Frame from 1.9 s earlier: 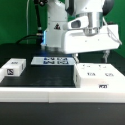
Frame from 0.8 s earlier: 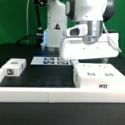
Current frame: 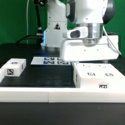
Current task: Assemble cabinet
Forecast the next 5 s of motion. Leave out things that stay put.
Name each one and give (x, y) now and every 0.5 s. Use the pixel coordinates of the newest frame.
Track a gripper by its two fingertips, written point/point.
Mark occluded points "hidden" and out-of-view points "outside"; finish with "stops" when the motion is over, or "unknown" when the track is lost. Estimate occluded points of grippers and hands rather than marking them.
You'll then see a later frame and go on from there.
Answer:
white cabinet body with doors: (98, 77) (98, 77) (98, 77) (98, 77) (98, 75) (98, 72) (98, 71) (96, 68) (96, 66) (96, 66) (97, 65)
gripper: (79, 74)/(100, 73) (81, 75)/(102, 73) (85, 75)/(95, 75) (87, 75)/(92, 75) (87, 73)/(92, 72) (87, 61)/(93, 61) (87, 63)/(93, 62) (87, 54)/(92, 53) (88, 50)/(93, 50) (88, 49)/(92, 49) (90, 45)/(93, 45)

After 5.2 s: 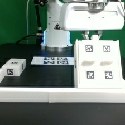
white cabinet body with doors: (98, 65) (97, 65) (97, 65) (98, 67) (99, 69) stops
gripper: (90, 45)/(93, 45) (90, 42)/(91, 42) (91, 40)/(92, 40) (95, 38)/(95, 38) (92, 39)/(99, 38) (83, 40)/(105, 39) (76, 44)/(100, 44) (72, 44)/(96, 44) (43, 49)/(67, 49) (33, 50)/(56, 50) (15, 52)/(39, 53)

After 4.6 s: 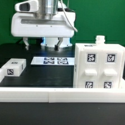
white rectangular cabinet top: (14, 67) (14, 67) (14, 67) (14, 67) (14, 67) (14, 67) (18, 62) (31, 46) (48, 31) (62, 27) (89, 20)
gripper: (30, 50)/(54, 50) (13, 53)/(36, 54) (2, 57)/(25, 58) (2, 60)/(25, 61) (2, 66)/(25, 66) (6, 66)/(22, 66) (6, 65)/(22, 66) (22, 43)/(39, 43) (42, 29)/(60, 29) (43, 27)/(61, 28) (77, 19)/(96, 20)

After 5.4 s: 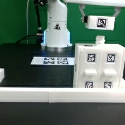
white rectangular cabinet top: (100, 23) (104, 25) (105, 31) (101, 35) (102, 37) (102, 37) (101, 36) (100, 36) (100, 37) (102, 37) (103, 37)
gripper: (87, 22)/(108, 24) (90, 24)/(110, 25) (91, 29)/(112, 31) (88, 33)/(109, 35) (88, 36)/(109, 37) (88, 36)/(109, 37) (88, 36)/(110, 37) (90, 35)/(112, 38) (94, 35)/(114, 38) (98, 36)/(115, 38) (102, 36)/(114, 38)

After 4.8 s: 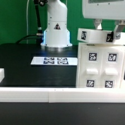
gripper: (100, 36)/(114, 38) (104, 36)/(113, 38) (103, 30)/(118, 31) (102, 27)/(120, 28) (98, 27)/outside (96, 27)/outside (97, 30)/(122, 28) (98, 30)/(116, 28) (108, 30)/(112, 29) (106, 34)/(101, 32) (103, 37)/(100, 35)

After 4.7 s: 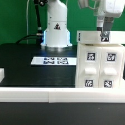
white cabinet body with doors: (99, 68) (99, 68) (99, 68) (99, 68) (99, 68) (99, 67) (101, 68) (103, 68) (102, 68) (101, 69) (100, 69)
white rectangular cabinet top: (103, 37) (102, 37) (102, 38) (103, 38) (104, 38) (105, 38) (106, 38) (106, 38) (106, 38) (103, 39) (103, 40)
gripper: (105, 36)/(100, 33) (103, 37)/(100, 35) (100, 37)/(101, 35) (95, 36)/(106, 36) (93, 36)/(112, 37) (93, 35)/(114, 37) (92, 36)/(114, 37) (98, 36)/(116, 37) (102, 37)/(115, 37) (100, 31)/(122, 29) (102, 26)/(124, 22)

